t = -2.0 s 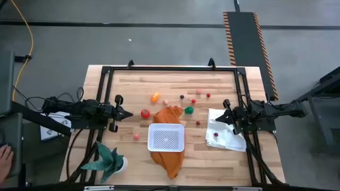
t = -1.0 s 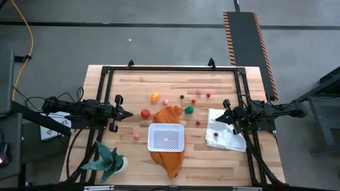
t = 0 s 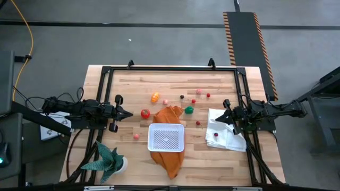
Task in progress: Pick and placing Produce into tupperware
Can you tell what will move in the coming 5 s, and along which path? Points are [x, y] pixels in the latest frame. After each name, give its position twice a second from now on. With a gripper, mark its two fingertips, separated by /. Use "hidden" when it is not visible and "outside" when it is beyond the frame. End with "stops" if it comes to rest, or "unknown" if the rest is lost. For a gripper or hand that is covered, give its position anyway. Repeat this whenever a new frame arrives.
robot's left gripper: [133, 115]/[133, 115] [133, 115]/[133, 116] [133, 115]/[133, 115] [133, 114]/[133, 114] [133, 111]/[133, 111] [123, 96]/[123, 96] [105, 82]/[105, 82] [112, 81]/[112, 81] [122, 83]/[122, 83] [124, 79]/[124, 79] [137, 80]/[137, 80]
robot's right gripper: [215, 120]/[215, 120] [215, 120]/[215, 120] [215, 120]/[215, 120] [218, 115]/[218, 115] [221, 97]/[221, 97] [214, 90]/[214, 90] [198, 92]/[198, 92] [191, 91]/[191, 91] [190, 94]/[190, 94] [192, 87]/[192, 87] [194, 86]/[194, 86]

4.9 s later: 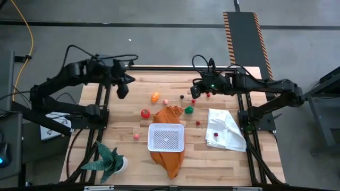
robot's left gripper: [135, 79]/[135, 80] [137, 85]/[137, 85] [139, 85]/[139, 85] [140, 86]/[140, 86] stops
robot's right gripper: [194, 84]/[194, 84] [195, 90]/[197, 88] [197, 90]/[202, 87] [196, 90]/[202, 88] [195, 93]/[200, 91] stops

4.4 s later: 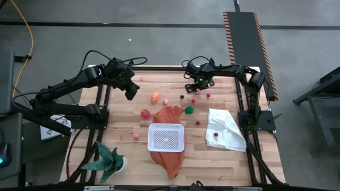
small pink toy peach: [199, 91] [199, 91] [199, 91] [199, 91] [199, 91] [199, 91] [200, 90] [202, 84] hidden hidden [192, 64]
robot's right gripper: [194, 92]/[199, 91] [194, 93]/[200, 91] [195, 92]/[200, 90] [196, 92]/[201, 90] [196, 92]/[200, 91] [196, 92]/[200, 91] [196, 91]/[200, 90] [195, 86]/[199, 85] [192, 71]/[195, 71] [193, 63]/[195, 63] [191, 66]/[191, 64]

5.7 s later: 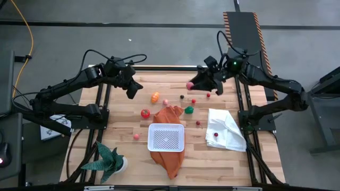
small pink toy peach: [190, 86] [187, 100] [184, 105] [179, 111] [174, 115] hidden hidden hidden hidden hidden hidden
robot's left gripper: [143, 87]/[143, 87] [143, 90]/[143, 90] [142, 93]/[142, 93] [141, 96]/[141, 96] [140, 97]/[140, 97] [139, 101]/[139, 101] [131, 106]/[131, 106] [123, 104]/[122, 104] stops
robot's right gripper: [191, 88]/[188, 85] [188, 102]/[185, 98] [184, 107]/[183, 102] [177, 114]/[177, 110] [171, 119]/[172, 114] [164, 124]/[166, 119] [161, 128]/[162, 123] [164, 128]/[166, 124] [166, 133]/[169, 128] [166, 138]/[168, 133] [165, 138]/[167, 133]

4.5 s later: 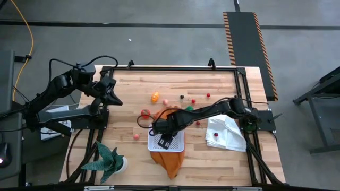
robot's right gripper: [166, 138]/[168, 133] [165, 138]/[167, 133] [165, 140]/[167, 136] [164, 141]/[168, 135] [162, 137]/[166, 131] [167, 126]/[170, 119] [172, 116]/[176, 109] [180, 104]/[184, 97] [194, 87]/[200, 80] [195, 88]/[200, 81] [190, 104]/[195, 99]

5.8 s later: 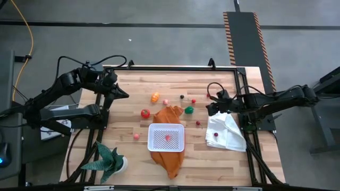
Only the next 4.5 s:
robot's left gripper: [129, 96]/[129, 96] [135, 96]/[135, 96] [139, 94]/[139, 94] [141, 99]/[141, 99] [140, 99]/[140, 99] [140, 102]/[140, 102] stops
robot's right gripper: [206, 106]/[211, 105] [209, 102]/[214, 102] [210, 96]/[216, 96] [208, 96]/[214, 95] [207, 92]/[213, 90] [206, 94]/[212, 92] [206, 93]/[212, 92] [205, 95]/[211, 94] [205, 97]/[211, 96] [205, 97]/[209, 96]

